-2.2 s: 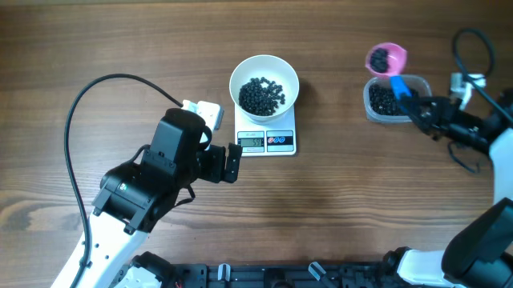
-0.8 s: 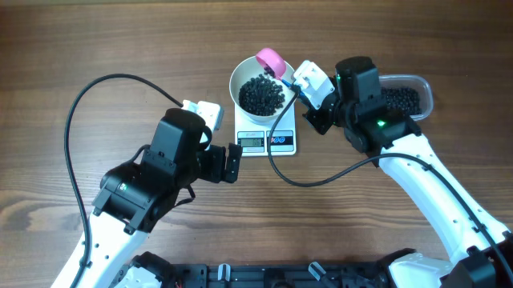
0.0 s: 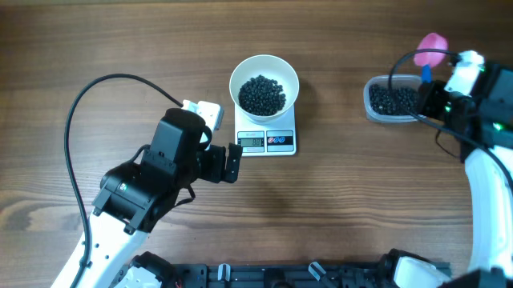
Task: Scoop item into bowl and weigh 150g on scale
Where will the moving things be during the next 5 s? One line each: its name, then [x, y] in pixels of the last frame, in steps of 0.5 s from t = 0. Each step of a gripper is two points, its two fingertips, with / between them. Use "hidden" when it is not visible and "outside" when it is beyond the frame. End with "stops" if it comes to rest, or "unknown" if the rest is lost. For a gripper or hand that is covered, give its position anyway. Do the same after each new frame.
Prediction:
pink scoop with blue handle: [430, 58] [412, 100] [411, 86] [412, 86] [408, 92] [405, 100] [406, 101] [406, 99] [393, 102] [394, 95] [396, 89]
right gripper: [422, 85]/[429, 85] [405, 116]/[411, 116] [402, 109]/[410, 109] [403, 109]/[410, 109] [401, 111]/[408, 111] [401, 113]/[408, 112] [401, 113]/[409, 112] [401, 111]/[408, 111] [391, 118]/[398, 115] [399, 117]/[405, 113] [404, 113]/[410, 108]

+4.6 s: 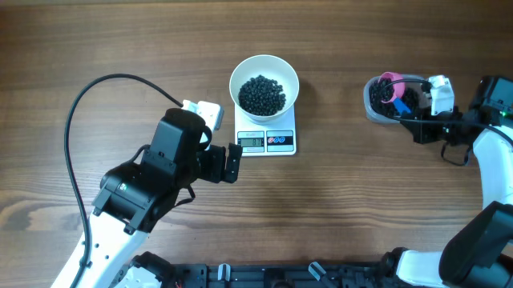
pink scoop with blue handle: [395, 93] [397, 87] [398, 82] [400, 77] [297, 75] [275, 78] [319, 79] [374, 79] [418, 81] [418, 88] [417, 96]
right gripper: [402, 117]/[407, 112] [404, 112]/[410, 107] [406, 107]/[413, 102] [409, 102]/[416, 97] [311, 101]/[316, 95] [290, 104]/[295, 99] [328, 105]/[334, 101] [377, 105]/[384, 103] [416, 105]/[423, 105] [414, 108]/[421, 107] [412, 110]/[419, 110]

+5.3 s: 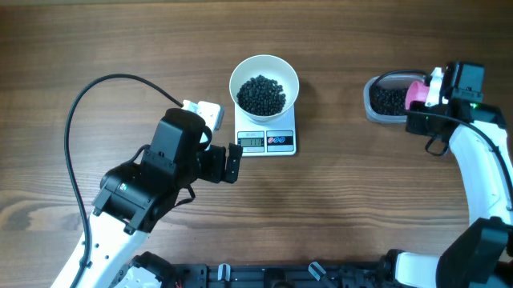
pink scoop with blue handle: [417, 100] [416, 97] [415, 94] [410, 95] [403, 96] [396, 98] [391, 100] [393, 99] [395, 97] [394, 95] [400, 95]
right gripper: [410, 112]/[418, 112] [411, 109]/[418, 109] [412, 106]/[419, 105] [407, 106]/[414, 105] [403, 108]/[410, 106] [401, 113]/[407, 109] [400, 117]/[406, 112] [402, 118]/[407, 113] [404, 115]/[410, 109] [403, 112]/[409, 106] [409, 112]/[415, 107]

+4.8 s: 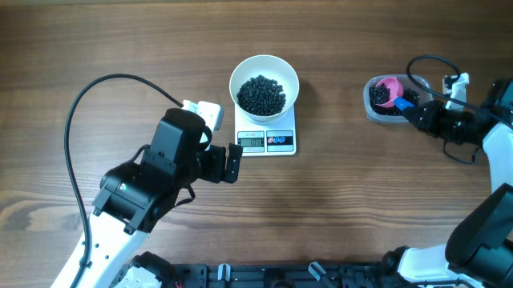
pink scoop with blue handle: [394, 95] [410, 94] [402, 79] [314, 68] [282, 67] [284, 68] [285, 59] [287, 47] [434, 59] [410, 16] [393, 13]
right gripper: [402, 112]/[408, 106] [420, 113]/[426, 107] [418, 101]/[424, 95] [335, 88]/[339, 81] [303, 88]/[307, 82] [303, 89]/[308, 83] [302, 82]/[307, 77] [300, 74]/[305, 70] [425, 82]/[432, 82] [408, 42]/[415, 41] [391, 37]/[399, 36]

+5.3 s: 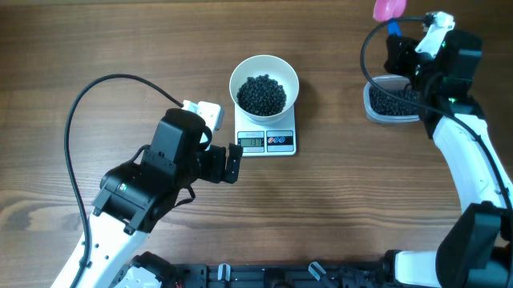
pink scoop with blue handle: [390, 13] [411, 98] [417, 98] [408, 99] [395, 98] [391, 99] [393, 101] [395, 103] [392, 91] [385, 71] [344, 58]
right gripper: [390, 37]/[398, 35] [407, 114]/[414, 113] [414, 112]/[421, 111] [407, 111]/[414, 110] [399, 114]/[406, 111] [392, 117]/[398, 113] [396, 119]/[402, 114] [401, 121]/[406, 116] [401, 113]/[406, 107] [398, 96]/[404, 91] [361, 84]/[366, 78]

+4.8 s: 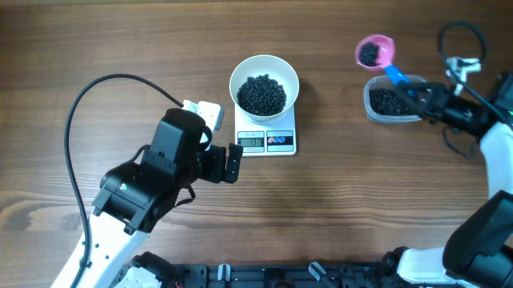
pink scoop with blue handle: [381, 59] [289, 56] [273, 73] [276, 77] [275, 80] [271, 79] [271, 77] [274, 72] [295, 59] [369, 81] [429, 98]
right gripper: [396, 86]/[402, 81] [308, 81]/[313, 74] [290, 95]/[295, 90] [292, 99]/[297, 93] [291, 102]/[296, 96] [287, 100]/[292, 95] [287, 99]/[292, 93] [289, 94]/[294, 89] [306, 85]/[311, 80] [374, 104]/[381, 99] [430, 119]/[436, 114]

